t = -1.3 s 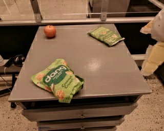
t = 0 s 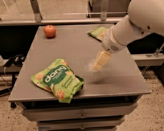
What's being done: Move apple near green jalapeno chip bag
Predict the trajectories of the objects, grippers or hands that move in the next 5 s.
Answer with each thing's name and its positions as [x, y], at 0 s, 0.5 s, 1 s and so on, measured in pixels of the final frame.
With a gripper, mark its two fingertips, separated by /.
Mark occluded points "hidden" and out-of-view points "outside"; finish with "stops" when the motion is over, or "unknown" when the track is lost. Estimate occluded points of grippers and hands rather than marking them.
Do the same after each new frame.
red apple: [50, 31] [50, 31] [50, 31] [50, 31] [50, 31] [50, 31] [50, 31] [50, 31] [50, 30] [54, 29] [67, 29]
robot gripper: [94, 70]/[101, 36] [92, 67]/[101, 33] [87, 60]/[97, 28] [79, 52]/[91, 24] [68, 47]/[82, 23] [58, 42]/[73, 22] [49, 40]/[64, 22] [45, 38]/[58, 23] [44, 34]/[51, 26] [48, 32]/[55, 24] [61, 32]/[68, 24]

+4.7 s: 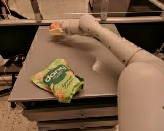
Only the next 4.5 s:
red apple: [56, 28] [73, 29] [90, 32] [105, 37] [121, 42] [121, 44] [120, 45] stops
robot gripper: [49, 31]/[56, 24] [66, 32]/[73, 24] [82, 36]/[89, 27] [97, 40]/[105, 32] [112, 45]/[120, 37] [112, 47]/[121, 39] [112, 47]/[120, 39] [111, 48]/[121, 39] [109, 50]/[126, 39] [112, 54]/[134, 36]

